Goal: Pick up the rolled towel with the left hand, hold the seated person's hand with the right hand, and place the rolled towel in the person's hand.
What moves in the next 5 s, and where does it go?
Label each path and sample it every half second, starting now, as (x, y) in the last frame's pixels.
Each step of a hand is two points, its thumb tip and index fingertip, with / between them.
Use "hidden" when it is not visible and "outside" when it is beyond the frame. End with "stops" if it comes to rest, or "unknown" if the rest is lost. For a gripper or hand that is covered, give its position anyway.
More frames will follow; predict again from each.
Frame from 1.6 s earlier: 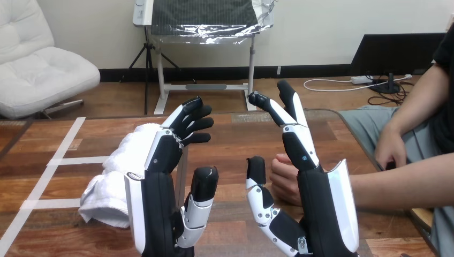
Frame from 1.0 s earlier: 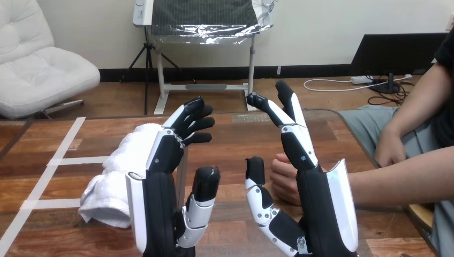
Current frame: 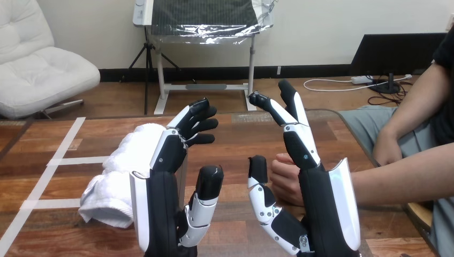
left robot hand: (214, 168)/(206, 100) (221, 165)/(203, 97) (213, 163)/(180, 97) (183, 162)/(124, 99) (168, 158)/(108, 98) (160, 146)/(101, 91) (164, 147)/(111, 95) (175, 157)/(127, 108) (185, 161)/(137, 116) (189, 163)/(141, 123) (185, 169)/(139, 128)

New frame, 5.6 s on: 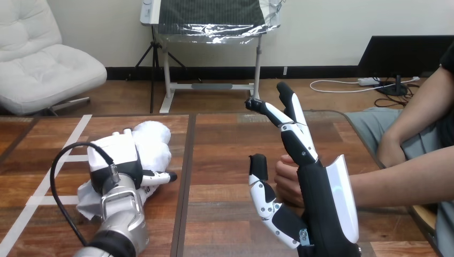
rolled white towel: (128, 173) (125, 172) (122, 171) (120, 172) (118, 173) (120, 173) (134, 172) (159, 176) (183, 186) (207, 195) (219, 201)
left robot hand: (176, 177)/(132, 133) (168, 183)/(128, 137) (159, 189)/(128, 142) (151, 186)/(129, 141) (143, 183)/(130, 139) (142, 186)/(128, 141) (154, 183)/(136, 142) (178, 184)/(153, 147) (205, 193)/(173, 159) (232, 203)/(192, 170) (248, 210)/(201, 176)
right robot hand: (257, 155)/(246, 104) (256, 155)/(244, 105) (256, 155)/(243, 107) (257, 155)/(243, 107) (258, 155)/(243, 108) (261, 154)/(245, 109) (262, 154)/(245, 111) (263, 156)/(248, 111) (266, 158)/(258, 108) (270, 161)/(268, 104) (286, 176)/(292, 112)

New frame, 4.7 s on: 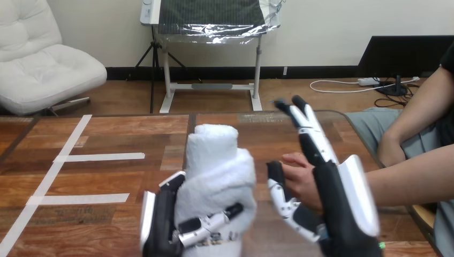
rolled white towel: (215, 199) (220, 197) (215, 176) (214, 166) stops
left robot hand: (242, 207)/(199, 174) (249, 207)/(199, 171) (247, 186)/(187, 144) (249, 177)/(184, 133) (250, 179)/(185, 133) (247, 179)/(182, 133) stops
right robot hand: (273, 162)/(275, 102) (302, 186)/(308, 119) (364, 214)/(360, 135) (378, 201)/(375, 125) (385, 212)/(376, 141) (389, 221)/(375, 154) (380, 219)/(362, 154) (372, 219)/(347, 156) (367, 221)/(337, 161) (365, 225)/(333, 165) (367, 227)/(338, 169)

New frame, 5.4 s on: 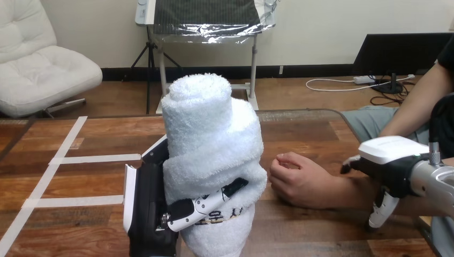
rolled white towel: (214, 168) (214, 168) (214, 168) (214, 168) (213, 167) (211, 164) (205, 161) (204, 160) (203, 159) stops
left robot hand: (247, 181)/(182, 135) (247, 181)/(182, 135) (247, 181)/(182, 135) (248, 181)/(182, 135) (247, 180)/(181, 133) (245, 178)/(179, 130) (240, 175)/(172, 128) (238, 173)/(170, 127) (238, 172)/(170, 125) stops
right robot hand: (369, 228)/(342, 172) (372, 227)/(354, 173) (371, 220)/(360, 170) (367, 216)/(359, 172) (364, 217)/(359, 175) (361, 219)/(358, 177) (356, 222)/(357, 177) (352, 221)/(354, 176) (354, 219)/(353, 175) (356, 218)/(352, 174) (359, 215)/(352, 173)

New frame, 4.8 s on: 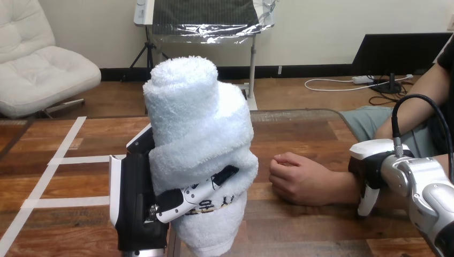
rolled white towel: (201, 156) (200, 156) (200, 156) (200, 156) (201, 156) (209, 160) (218, 164) (228, 165) (239, 161) (244, 158) (243, 164)
left robot hand: (237, 169)/(168, 122) (236, 169)/(167, 122) (236, 168)/(167, 122) (236, 169)/(168, 122) (236, 169)/(168, 123) (243, 174)/(178, 126) (250, 178)/(188, 129) (258, 179)/(201, 129) (268, 173)/(217, 125) (269, 168)/(228, 124) (259, 177)/(234, 133)
right robot hand: (358, 217)/(352, 173) (360, 213)/(352, 172) (358, 211)/(352, 170) (357, 210)/(353, 168) (357, 210)/(354, 165) (355, 202)/(352, 155) (352, 194)/(350, 145) (350, 186)/(348, 136) (349, 182)/(347, 128) stops
human hand (person's left) on the left: (274, 157)/(272, 170) (274, 156)/(272, 168) (274, 155)/(273, 168) (274, 155)/(273, 167) (275, 155)/(274, 167) (271, 142)/(267, 151) (267, 128)/(261, 136) (268, 115)/(261, 124) (274, 104)/(274, 118) (276, 103)/(286, 115) (270, 107)/(252, 120)

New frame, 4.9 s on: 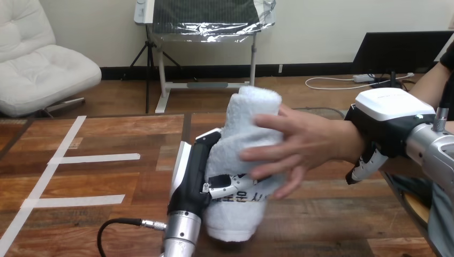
rolled white towel: (244, 163) (238, 167) (231, 170) (228, 172) (230, 171) (233, 170) (235, 166) (238, 161) (241, 156) (244, 156) (246, 155)
left robot hand: (260, 177)/(235, 132) (256, 178)/(230, 136) (251, 180)/(224, 140) (251, 180)/(222, 141) (255, 178)/(224, 140) (258, 176)/(226, 139) (259, 173)/(228, 136) (261, 168)/(229, 131) (264, 165)/(232, 128) (267, 164)/(235, 127) (270, 164)/(237, 126)
right robot hand: (348, 181)/(346, 126) (345, 181)/(343, 125) (343, 182)/(340, 124) (342, 181)/(338, 123) (341, 180)/(338, 122) (342, 179)/(338, 121) (342, 177)/(340, 119) (344, 174)/(342, 116) (346, 172)/(345, 114) (349, 171)/(347, 113) (350, 171)/(349, 112)
human hand (person's left) on the left: (271, 107)/(254, 119) (265, 111)/(244, 122) (259, 116)/(233, 125) (256, 119)/(228, 127) (257, 117)/(229, 125) (258, 117)/(231, 125) (260, 114)/(232, 122) (262, 110)/(235, 117) (265, 106)/(238, 111) (267, 105)/(240, 111) (268, 104)/(242, 111)

